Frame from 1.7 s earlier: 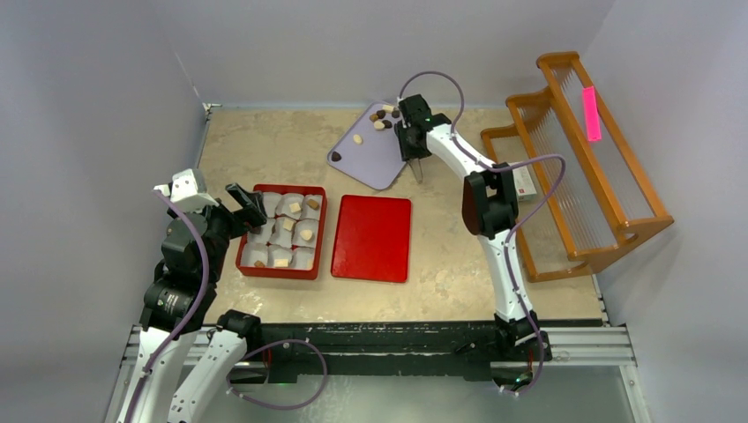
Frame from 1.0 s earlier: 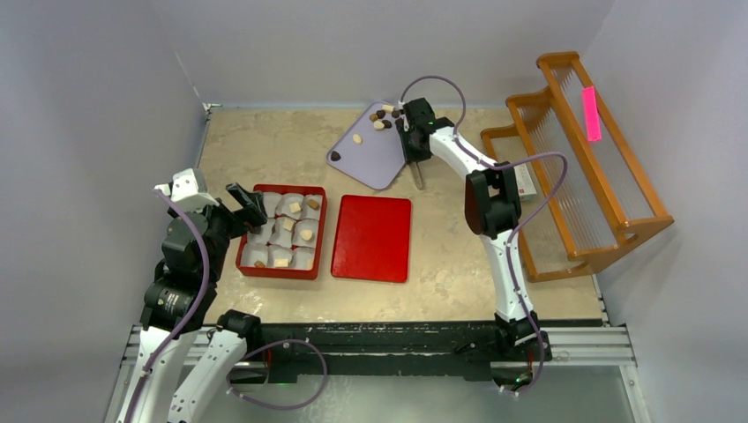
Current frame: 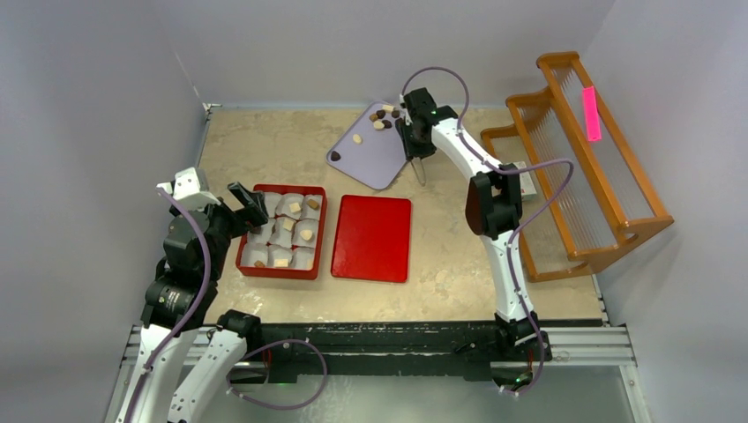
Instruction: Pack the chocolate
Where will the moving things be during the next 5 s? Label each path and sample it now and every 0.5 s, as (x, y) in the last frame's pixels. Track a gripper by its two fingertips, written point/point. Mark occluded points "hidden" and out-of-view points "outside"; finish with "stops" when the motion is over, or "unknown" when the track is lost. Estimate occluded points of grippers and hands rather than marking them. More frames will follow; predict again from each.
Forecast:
black-tipped metal tongs: (413, 151) (426, 143) (428, 145) (420, 149) (416, 148) (414, 148) (412, 147) (410, 149) (407, 149) (377, 157) (335, 178)
brown chocolate piece: hidden (402, 126) (402, 126) (401, 126) (398, 125) (396, 125) (392, 124) (389, 124) (386, 123) (354, 131) (306, 155)
robot's right gripper: (410, 159)/(419, 157) (422, 147)/(432, 145) (424, 152)/(433, 150) (418, 159)/(427, 156) (414, 158)/(423, 154) (412, 156)/(422, 152) (410, 155)/(419, 151) (410, 154)/(417, 152) (407, 154)/(413, 151) (386, 160)/(392, 157) (335, 190)/(341, 185)

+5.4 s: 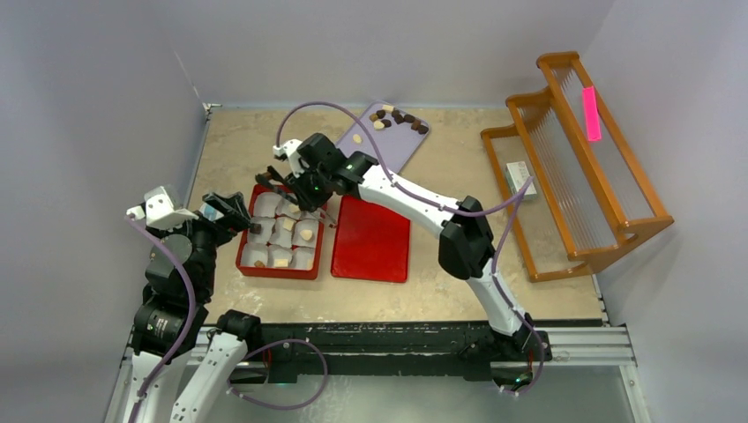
black-tipped metal tongs: (298, 199) (296, 211) (296, 213) (296, 215) (296, 216) (296, 216) (303, 207) (375, 184) (430, 195) (441, 208) (441, 210)
brown chocolate piece: (263, 179) (264, 193) (263, 195) (264, 203) stops
robot's left gripper: (200, 210)/(238, 193) (200, 210)/(238, 192) (200, 210)/(238, 192) (200, 210)/(238, 192) (201, 210)/(238, 192) (201, 210)/(238, 192) (202, 209)/(239, 192) (214, 207)/(252, 193) stops
robot's right gripper: (303, 206)/(308, 200) (300, 219)/(305, 214) (298, 218)/(303, 212) (297, 221)/(304, 215) (297, 221)/(304, 214) (297, 221)/(304, 214) (303, 217)/(309, 210) (369, 186)/(377, 182) (433, 207)/(443, 206) (433, 217)/(449, 217) (429, 213)/(453, 212)

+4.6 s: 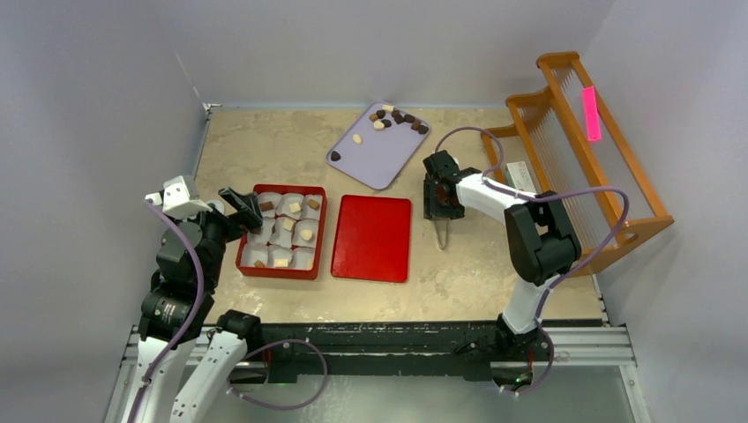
robot's left gripper: (217, 207)/(254, 193) (217, 207)/(254, 193) (216, 207)/(253, 193) (211, 208)/(248, 193) (210, 208)/(247, 193) (210, 208)/(247, 193) (218, 204)/(254, 193) (290, 194)/(316, 219) (322, 217)/(328, 245) (339, 223)/(338, 244) (339, 232)/(339, 240)
robot's right gripper: (432, 217)/(450, 217) (428, 208)/(449, 205) (383, 238)/(395, 225) (363, 276)/(365, 262) (358, 282)/(360, 269) (356, 279)/(357, 276) (355, 272)/(355, 272) (361, 257)/(361, 257) (368, 242)/(368, 242) (365, 249)/(365, 249) (359, 250)/(359, 250)

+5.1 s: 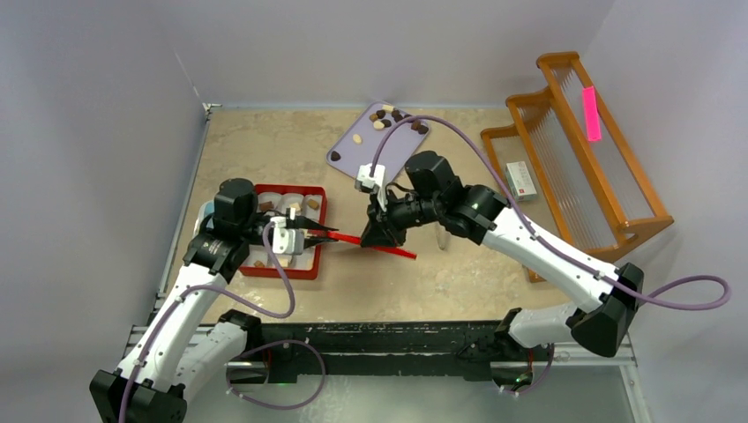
flat red lid: (366, 243) (362, 205) (355, 172) (357, 179) (367, 199) (367, 199) (358, 191) (331, 188) (291, 206) (281, 213) (281, 217)
robot's left gripper: (339, 233)/(339, 237) (335, 192)/(336, 196) (311, 140)/(313, 141) (321, 156)/(323, 157) (326, 161)/(327, 162) (327, 161)/(329, 162) (274, 148)/(298, 148) (235, 154)/(273, 151) (233, 178)/(272, 169) (235, 193)/(273, 180) (243, 202)/(279, 187)
robot's right gripper: (359, 243)/(360, 240) (378, 180)/(402, 155) (383, 173)/(404, 154) (405, 168)/(411, 150) (404, 182)/(402, 168) (398, 183)/(397, 180) (394, 175)/(393, 174) (361, 176)/(362, 176) (311, 195)/(312, 196) (299, 196)/(300, 197) (303, 203)/(304, 204)

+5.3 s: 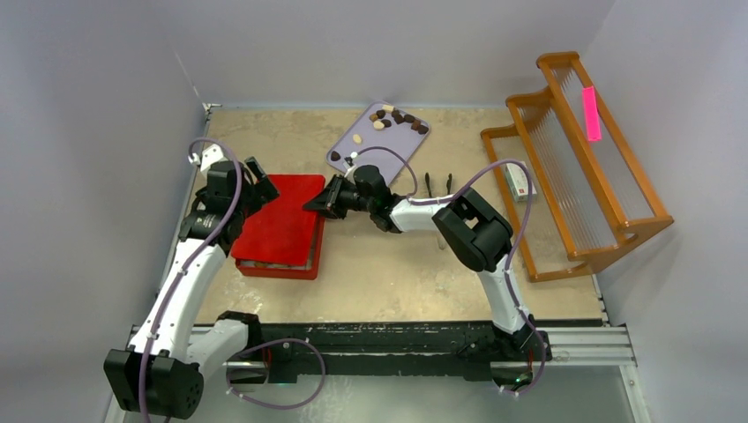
robot's left gripper: (238, 206)/(270, 186) (238, 210)/(270, 190) (238, 213)/(270, 193) (235, 216)/(267, 196) (236, 217)/(268, 197) (236, 217)/(269, 198) (250, 223)/(280, 206) (254, 227)/(284, 210) (256, 226)/(286, 209) (259, 220)/(288, 203) (257, 215)/(286, 198)
robot's right gripper: (304, 208)/(306, 209) (305, 209)/(307, 210) (305, 211)/(307, 212) (303, 213)/(305, 214) (305, 213)/(306, 214) (308, 214)/(309, 215) (313, 214)/(316, 217) (325, 212)/(333, 217) (325, 206)/(335, 210) stops

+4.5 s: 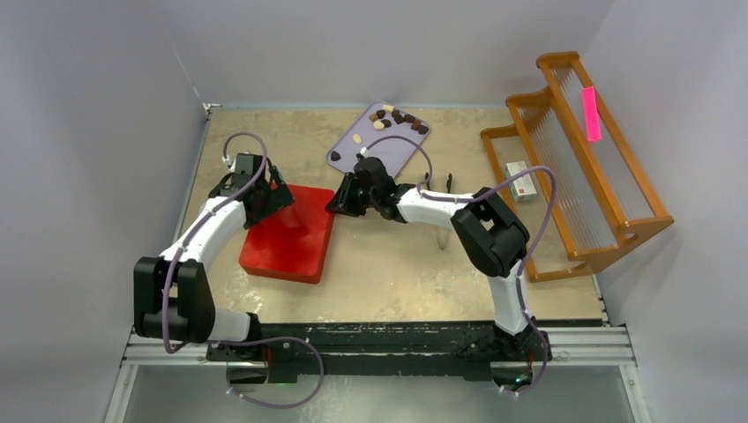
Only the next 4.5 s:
robot's left gripper: (259, 219)/(288, 203) (257, 215)/(286, 198) (253, 213)/(278, 192) (258, 197)/(280, 176) (263, 193)/(284, 172) (263, 193)/(284, 172) (262, 197)/(283, 176) (271, 179)/(300, 163) (284, 177)/(313, 179) (278, 193)/(308, 197)
robot's right gripper: (329, 208)/(333, 209) (329, 206)/(332, 207) (328, 206)/(336, 208) (314, 209)/(314, 209) (307, 243)/(307, 243) (322, 191)/(322, 191) (323, 197)/(323, 197) (343, 189)/(365, 187) (383, 187)/(414, 179) (405, 199)/(437, 194)

